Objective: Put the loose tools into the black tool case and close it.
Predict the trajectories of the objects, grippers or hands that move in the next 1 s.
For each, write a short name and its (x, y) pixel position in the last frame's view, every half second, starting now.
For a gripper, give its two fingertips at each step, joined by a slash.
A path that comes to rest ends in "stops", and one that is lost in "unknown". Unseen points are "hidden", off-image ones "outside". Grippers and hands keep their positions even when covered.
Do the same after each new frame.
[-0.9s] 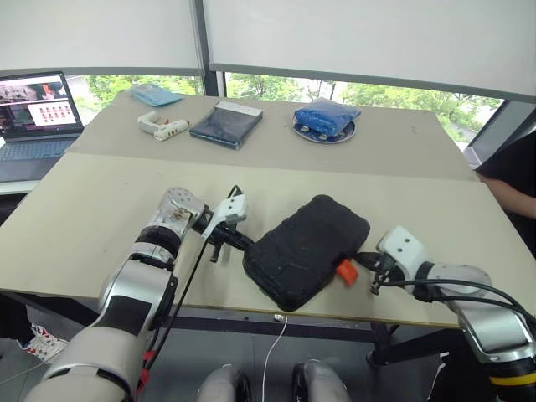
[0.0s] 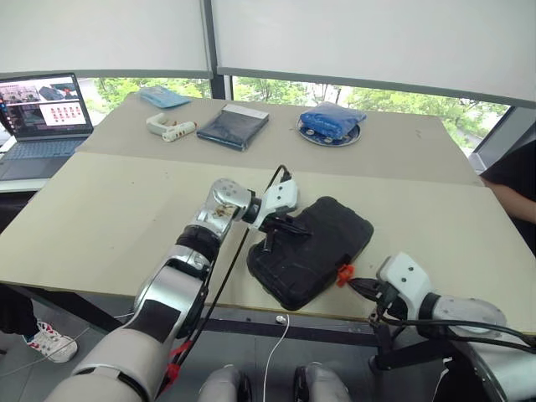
left gripper: (310, 235)/(312, 233) (315, 241)/(317, 238) (322, 245)/(323, 241)
right gripper: (348, 283)/(349, 280) (345, 281)/(347, 277) (331, 265)/(333, 260)

